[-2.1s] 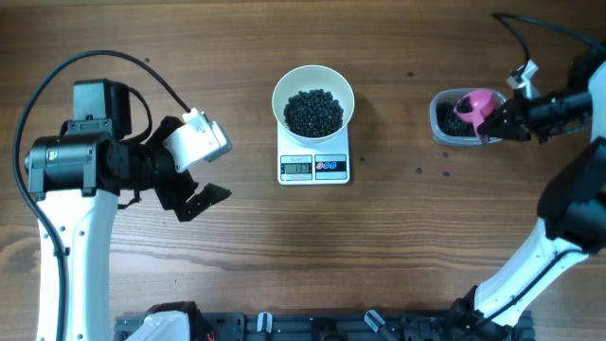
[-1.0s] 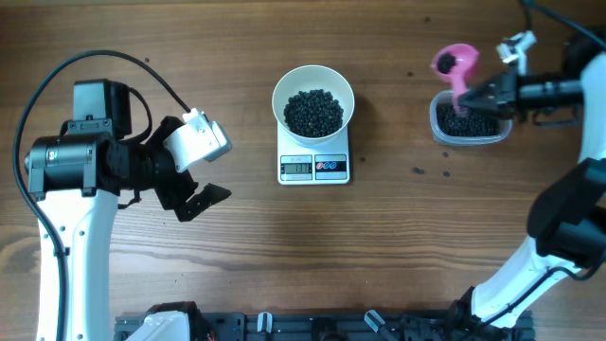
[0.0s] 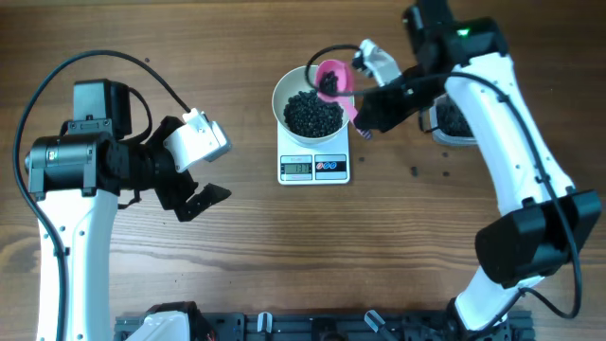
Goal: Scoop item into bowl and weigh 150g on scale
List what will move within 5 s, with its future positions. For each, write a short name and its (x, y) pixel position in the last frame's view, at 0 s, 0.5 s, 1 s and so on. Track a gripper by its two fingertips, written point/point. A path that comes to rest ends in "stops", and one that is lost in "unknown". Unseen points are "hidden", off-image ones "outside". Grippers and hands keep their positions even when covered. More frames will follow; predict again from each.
pink scoop: (338, 86) (330, 82) (331, 76) (328, 76) (322, 81) (322, 85) (322, 87) (322, 87) (324, 88) stops
robot's right gripper: (358, 124)/(359, 123) (355, 114)/(356, 113) (353, 113)/(354, 112) (355, 111)/(355, 110) (348, 115)/(349, 114) (348, 119)/(348, 118) (346, 124)/(347, 123) (346, 124)/(347, 123) (349, 119)/(350, 119) stops

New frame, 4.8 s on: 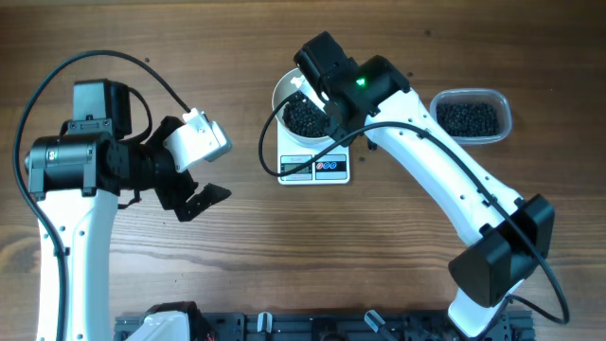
pink scoop: (326, 91) (326, 91) (360, 80) (410, 83) (477, 96) (467, 106) (456, 111) (455, 113) (468, 112) (476, 95) (429, 76)
robot's right gripper: (349, 115)/(350, 114) (348, 116)/(349, 115) (376, 117)/(377, 116) (419, 120)/(420, 120) (471, 134)/(472, 134) (447, 149)/(448, 149) (438, 142)/(439, 142) (445, 139)/(446, 139) (465, 141)/(465, 141) (477, 126)/(477, 126) (435, 110)/(435, 111)

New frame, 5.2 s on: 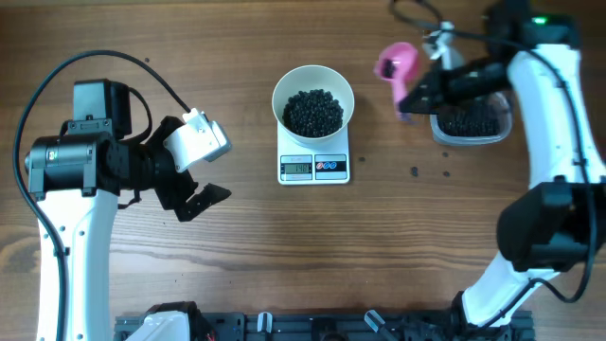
pink scoop: (399, 70) (339, 79) (336, 82) (335, 76) (329, 75) (329, 75) (330, 79) stops
robot's right gripper: (396, 108)/(397, 108) (353, 119)/(354, 118) (348, 123)/(349, 123) (352, 116)/(353, 115) (348, 116)/(349, 116) (350, 117)/(351, 116) (349, 121)/(350, 120) (350, 118)/(350, 118) (348, 117)/(348, 117) (349, 120)/(350, 119) (350, 123)/(351, 123)

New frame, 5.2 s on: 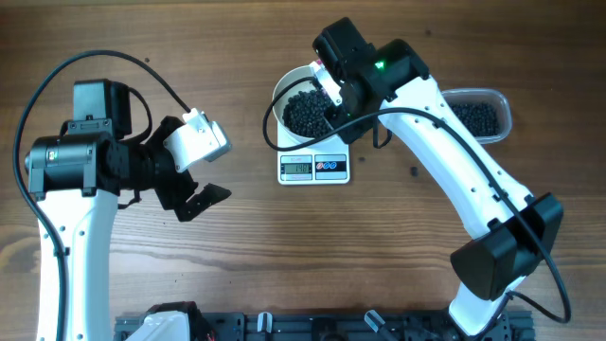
pink scoop: (329, 82) (328, 83) (328, 83) (326, 82) (324, 79) (321, 76) (317, 76) (316, 76) (318, 76) (321, 76) (324, 77)
robot's right gripper: (354, 121)/(355, 120) (350, 123)/(351, 123) (346, 126)/(347, 125) (345, 124)/(346, 124) (347, 118)/(348, 118) (344, 116)/(344, 115) (340, 118)/(341, 117) (340, 118)/(341, 117) (341, 117)/(342, 116) stops

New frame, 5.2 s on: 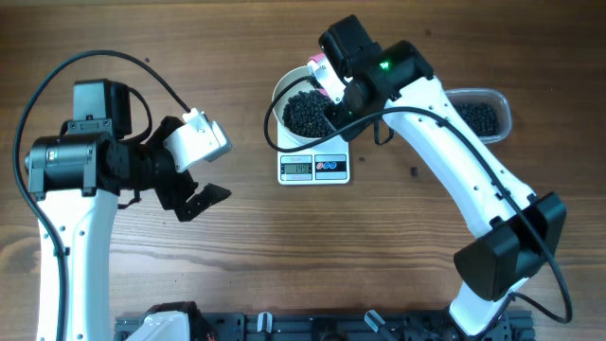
pink scoop: (325, 78) (325, 78) (311, 84) (340, 67) (392, 71) (451, 80) (491, 99) (486, 108) (449, 97) (364, 74) (328, 69)
robot's right gripper: (348, 118)/(348, 118) (346, 119)/(347, 119) (329, 124)/(330, 123) (346, 109)/(347, 109) (380, 112)/(381, 112) (453, 122)/(454, 122) (485, 143)/(486, 143) (493, 141)/(494, 141) (462, 129)/(463, 128) (368, 97)/(369, 97) (352, 108)/(353, 108)

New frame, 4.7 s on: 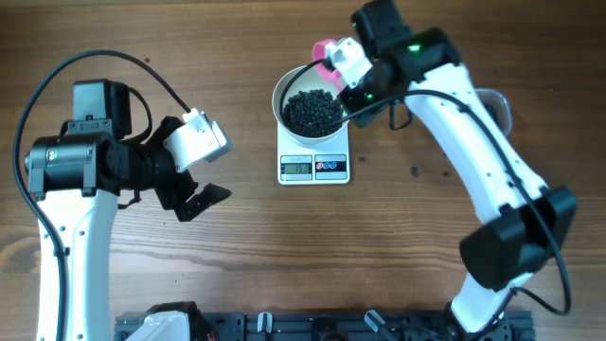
pink scoop: (330, 65) (326, 72) (321, 79) (319, 86) (320, 94) (319, 99) (314, 104) (315, 102) (315, 103) (313, 106) (310, 107)
robot's right gripper: (352, 107)/(353, 106) (355, 106)/(355, 105) (351, 108)/(352, 108) (355, 115)/(355, 114) (362, 123)/(362, 123) (360, 118)/(360, 117) (354, 125)/(354, 124) (355, 119)/(355, 119) (354, 122)/(354, 121) (352, 126)/(352, 125) (347, 129)/(347, 128)

